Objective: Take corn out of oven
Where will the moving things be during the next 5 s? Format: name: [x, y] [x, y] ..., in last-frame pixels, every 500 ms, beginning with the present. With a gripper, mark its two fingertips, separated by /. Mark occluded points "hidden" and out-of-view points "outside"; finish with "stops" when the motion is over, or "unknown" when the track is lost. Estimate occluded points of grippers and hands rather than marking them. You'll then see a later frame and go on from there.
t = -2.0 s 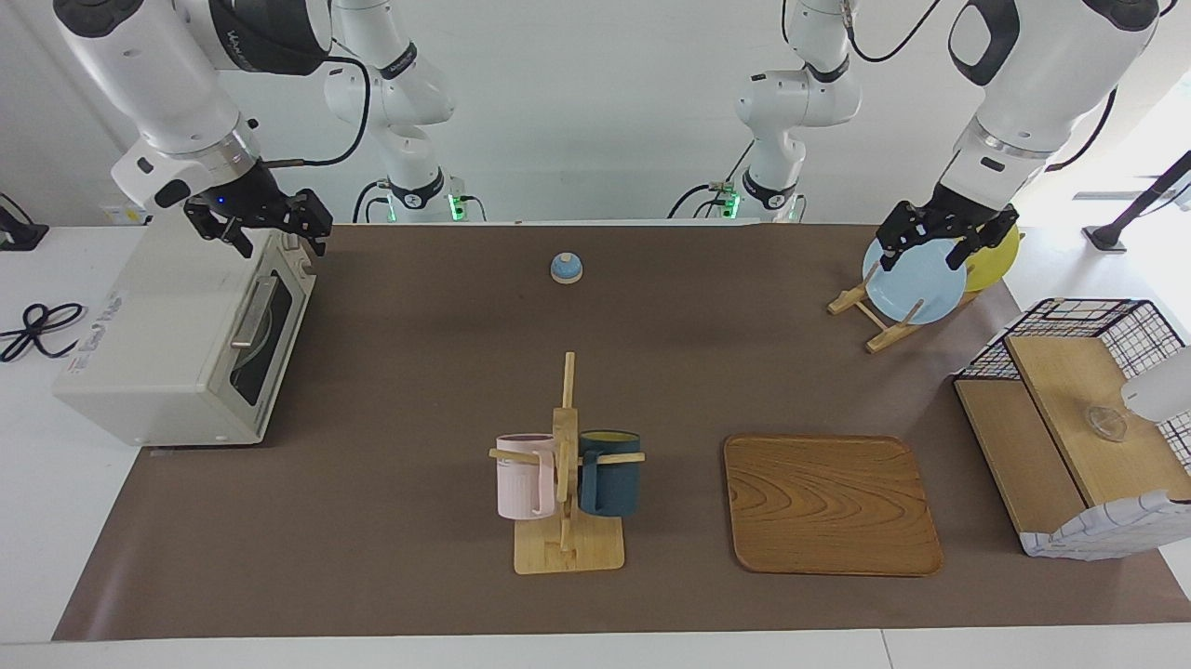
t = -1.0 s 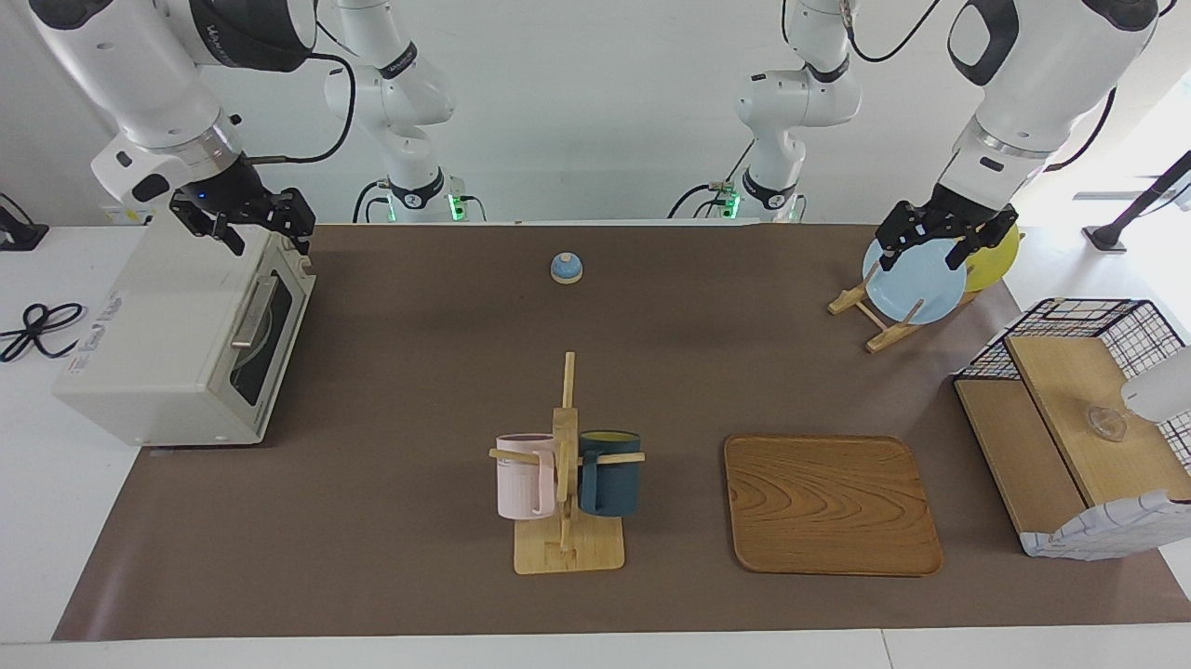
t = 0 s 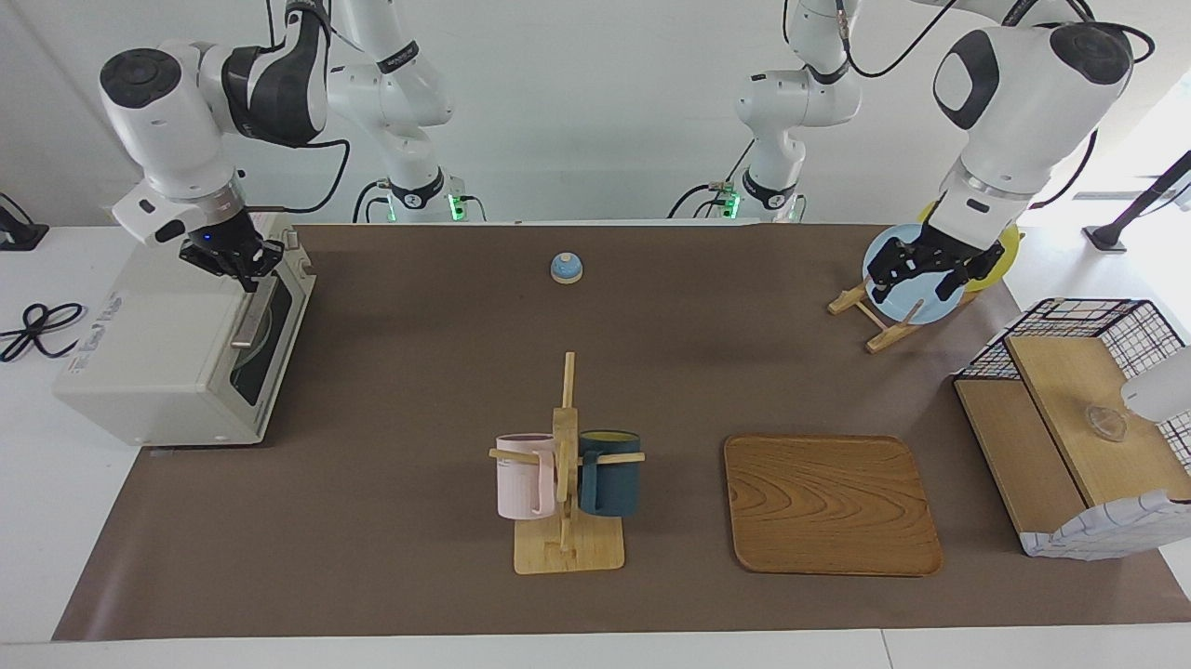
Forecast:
oven door with glass window: [268, 340] [268, 340] [270, 340] [279, 340] [297, 346] [317, 358] [324, 366] stops
pale green plate: hidden hidden hidden [235, 333] [240, 333] [255, 335] [261, 336] [263, 336] [267, 336] stops
yellow corn cob: hidden hidden hidden [235, 329] [240, 329] [258, 330] [268, 333] stops
robot's left gripper: [882, 298]/[941, 295] [863, 356]/[920, 353] [860, 364]/[916, 361] stops
robot's right gripper: [250, 287]/[251, 287] [252, 300]/[252, 300] [254, 301]/[254, 301] [284, 307]/[285, 307] [334, 329]/[334, 329] [372, 362]/[373, 362] [378, 375]/[378, 375] [368, 365]/[369, 365] [351, 354]/[354, 355] [334, 336]/[355, 338] [308, 325]/[336, 328]

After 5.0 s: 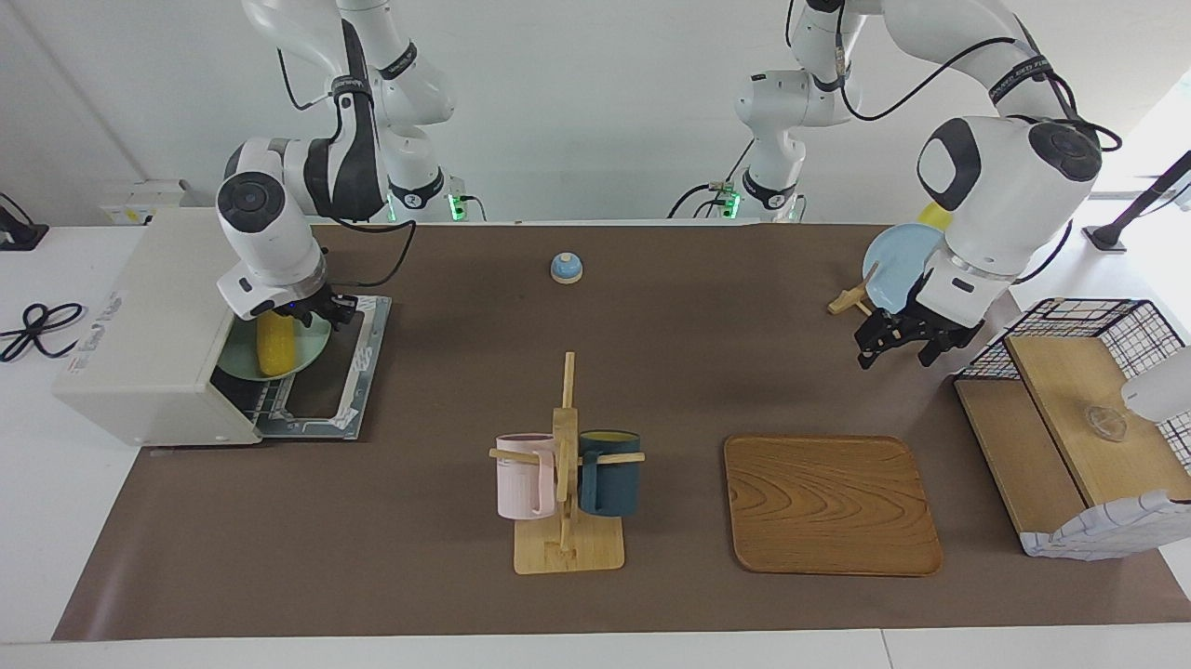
pale green plate: [274, 336] [274, 336] [298, 326] [378, 304] [505, 313] [586, 348] [601, 349] stops
yellow corn cob: [277, 333] [277, 333] [289, 324] [367, 300] [494, 309] [576, 344] [597, 347] stops
robot's left gripper: [868, 365]/[924, 361] [871, 365]/[927, 362] [869, 365]/[925, 362] [869, 366]/[925, 362] [871, 366]/[927, 362] [881, 367]/[936, 362] [884, 368]/[940, 363] [883, 368]/[939, 363] [854, 366]/[911, 365] [708, 348]/[766, 355] [637, 339]/[691, 350]
robot's right gripper: [308, 323]/[336, 327] [320, 329]/[335, 331] [348, 317]/[349, 317] [433, 293]/[435, 293] [576, 304]/[577, 304] [632, 342]/[634, 342] [643, 352]/[653, 352] [637, 345]/[684, 344] [545, 307]/[603, 308] [417, 276]/[479, 281] [319, 230]/[383, 234]

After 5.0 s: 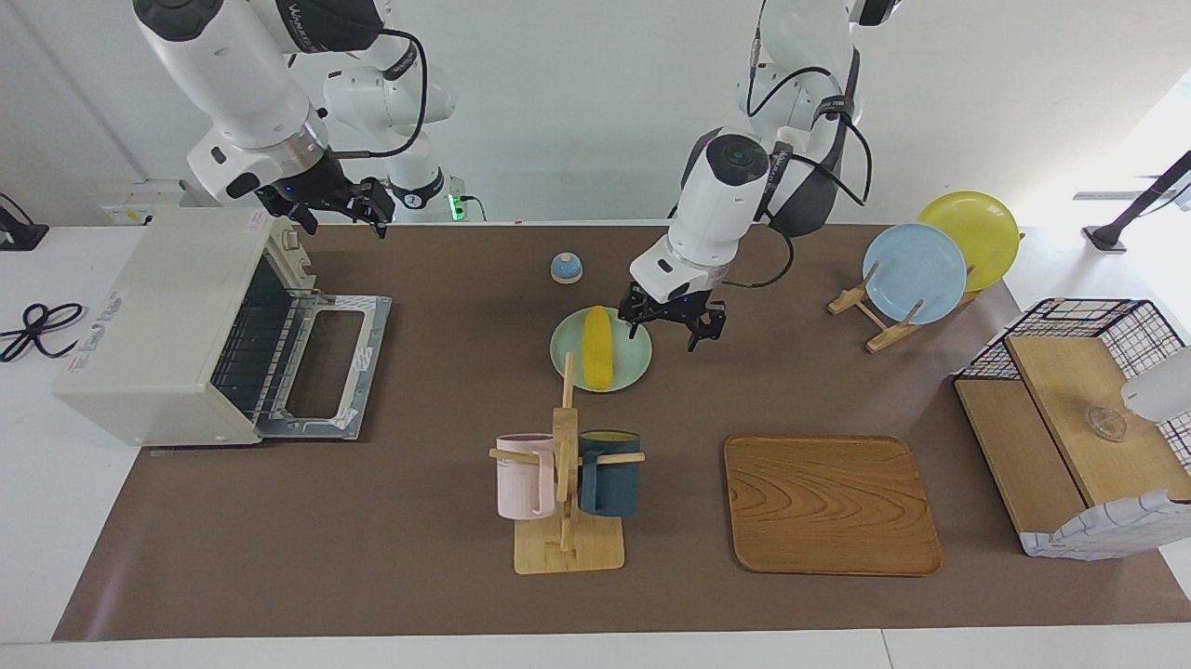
oven door with glass window: [324, 366] [324, 366] [324, 366] [324, 366] [324, 366] [324, 366] [320, 362] [308, 351] [288, 341] [276, 340] [272, 340]
yellow corn cob: [597, 347] [597, 347] [597, 347] [597, 347] [602, 348] [649, 353] [766, 404] [835, 480] [835, 501] stops
robot's left gripper: [634, 339]/[688, 350] [586, 346]/[635, 360] [574, 355]/[621, 368] [572, 357]/[619, 368] [581, 363]/[609, 369] [630, 363]/[661, 366] [777, 425]/[810, 424] [833, 507]/[863, 503] [825, 522]/[855, 519] [819, 520]/[868, 518] [849, 487]/[908, 485]
robot's right gripper: [316, 229]/[380, 233] [314, 235]/[378, 239] [384, 276]/[416, 277] [416, 329]/[416, 329] [405, 336]/[405, 336] [399, 330]/[399, 330] [389, 329]/[389, 329] [363, 308]/[363, 308] [316, 285]/[317, 285] [286, 269]/[287, 269] [282, 252]/[282, 252]

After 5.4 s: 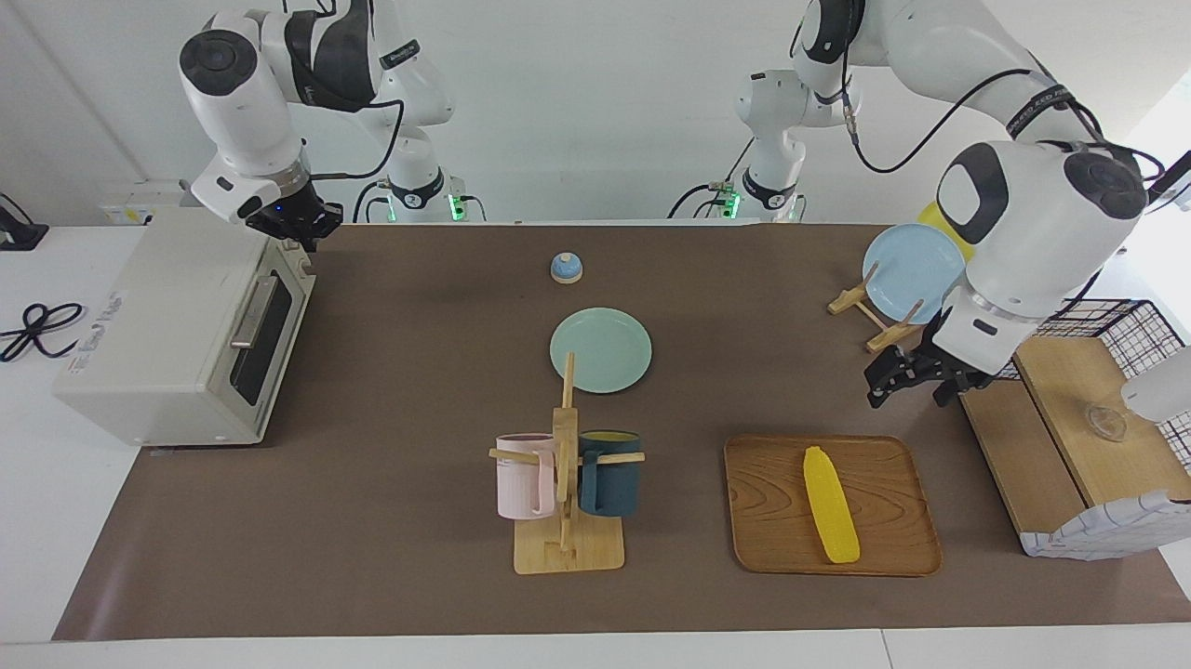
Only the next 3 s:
robot's left gripper: [880, 400]/[941, 398] [900, 310]/[961, 307] [875, 261]/[933, 259] [885, 267]/[942, 264] [883, 277]/[941, 274] stops
robot's right gripper: [309, 247]/[312, 247] [288, 244]/[336, 243] [289, 244]/[354, 243] [286, 247]/[350, 248] [281, 246]/[345, 248] [252, 240]/[318, 242] [239, 234]/[306, 236]

